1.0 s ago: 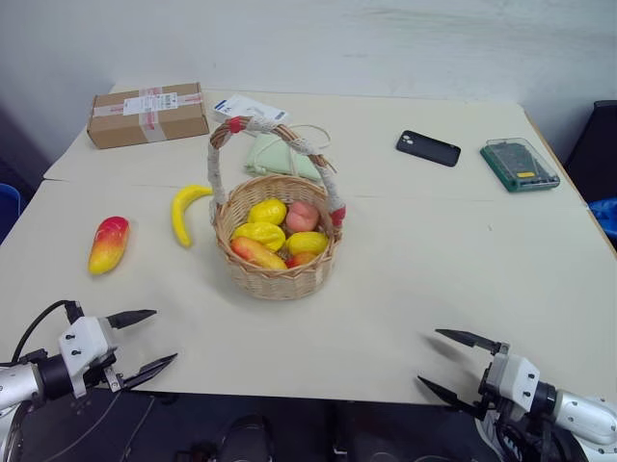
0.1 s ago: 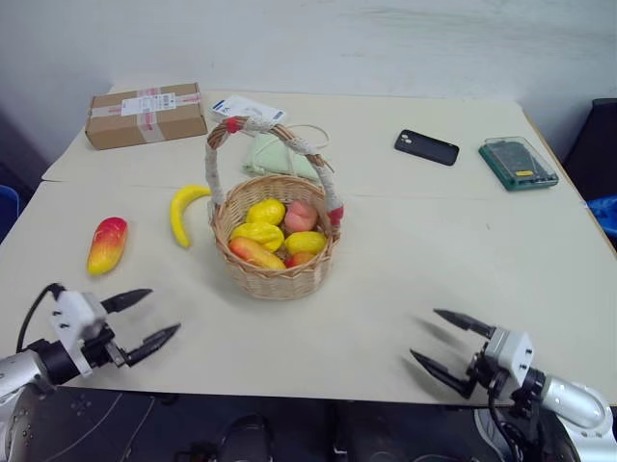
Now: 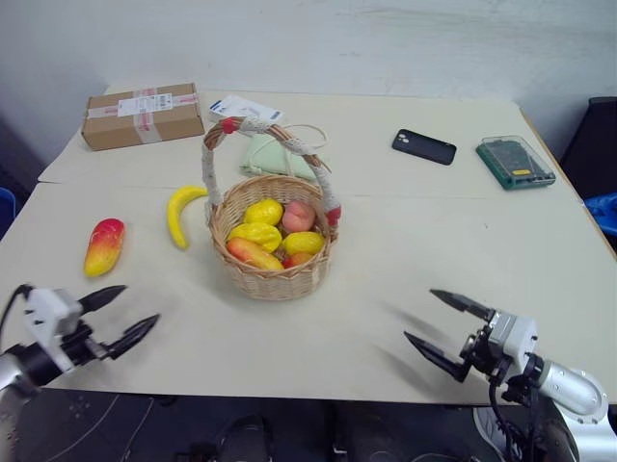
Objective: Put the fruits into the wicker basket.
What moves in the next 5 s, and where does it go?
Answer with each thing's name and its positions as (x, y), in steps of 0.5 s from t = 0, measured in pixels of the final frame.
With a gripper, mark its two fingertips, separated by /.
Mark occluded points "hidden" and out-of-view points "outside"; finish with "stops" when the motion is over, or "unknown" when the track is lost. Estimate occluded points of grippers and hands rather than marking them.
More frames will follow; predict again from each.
red and yellow mango: (108, 244) (108, 244) (107, 243) (107, 236) (108, 228) (203, 233) (281, 239) (293, 238) stops
yellow banana: (185, 209) (185, 209) (185, 209) (185, 209) (185, 209) (185, 209) (185, 209) (185, 209) (185, 209) (183, 205) (129, 207)
left gripper: (127, 286)/(160, 314) (34, 287)/(60, 288) (92, 227)/(94, 233) (128, 227)/(136, 237) (123, 216)/(133, 239) (176, 211)/(186, 247) (203, 210)/(216, 250) (6, 282)/(46, 283) (168, 207)/(174, 211) (189, 210)/(193, 215) (118, 206)/(129, 216)
right gripper: (429, 290)/(403, 332) (406, 231)/(374, 285) (381, 234)/(356, 289) (389, 229)/(361, 281) (427, 220)/(392, 269) (430, 217)/(393, 263) (414, 219)/(379, 267) (368, 234)/(342, 296) (375, 217)/(344, 273) (384, 204)/(349, 254) (395, 202)/(358, 249)

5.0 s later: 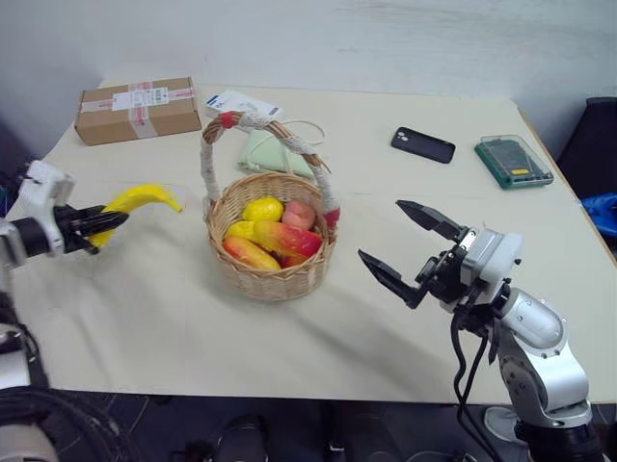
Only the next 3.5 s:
red and yellow mango: (293, 238) (293, 238) (288, 239) (285, 240) (284, 247) (351, 248) (476, 234) (530, 229)
yellow banana: (129, 207) (255, 195) (267, 211) (271, 218) (267, 223) (339, 224) (477, 211) (539, 208)
wicker basket with handle: (277, 221) (277, 221) (277, 221) (277, 221) (269, 227) (338, 229) (473, 215) (533, 215)
left gripper: (118, 206)/(129, 216) (241, 187)/(251, 203) (194, 197)/(205, 222) (118, 220)/(130, 258) (151, 222)/(158, 264) (195, 221)/(198, 262) (240, 209)/(240, 250) (254, 208)/(255, 246)
right gripper: (395, 202)/(358, 249) (401, 200)/(365, 245) (406, 213)/(372, 256) (351, 196)/(328, 244) (319, 211)/(310, 232) (385, 214)/(379, 223) (527, 214)/(517, 221) (591, 222)/(566, 230)

